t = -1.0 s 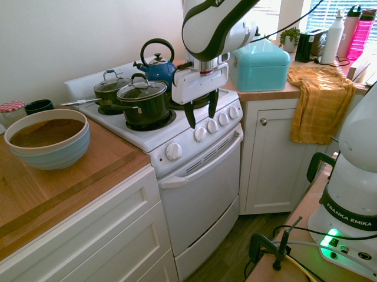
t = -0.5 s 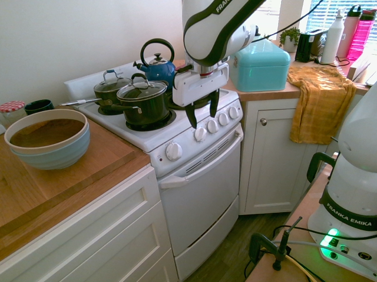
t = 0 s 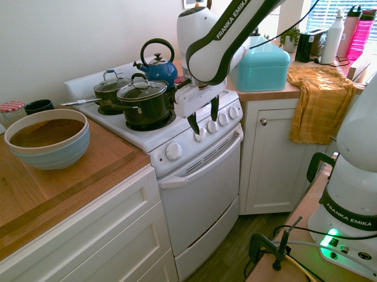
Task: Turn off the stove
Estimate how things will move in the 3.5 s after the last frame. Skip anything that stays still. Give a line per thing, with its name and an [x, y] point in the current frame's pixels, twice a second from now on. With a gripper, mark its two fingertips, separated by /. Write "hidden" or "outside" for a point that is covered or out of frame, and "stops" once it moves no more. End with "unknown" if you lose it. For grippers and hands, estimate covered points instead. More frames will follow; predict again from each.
robot gripper: [199, 135]/[214, 121] [197, 136]/[211, 125] [198, 134]/[207, 128] [200, 132]/[204, 130] [200, 132]/[203, 130] [202, 132]/[204, 131] [208, 136]/[210, 135] [212, 137]/[213, 137]

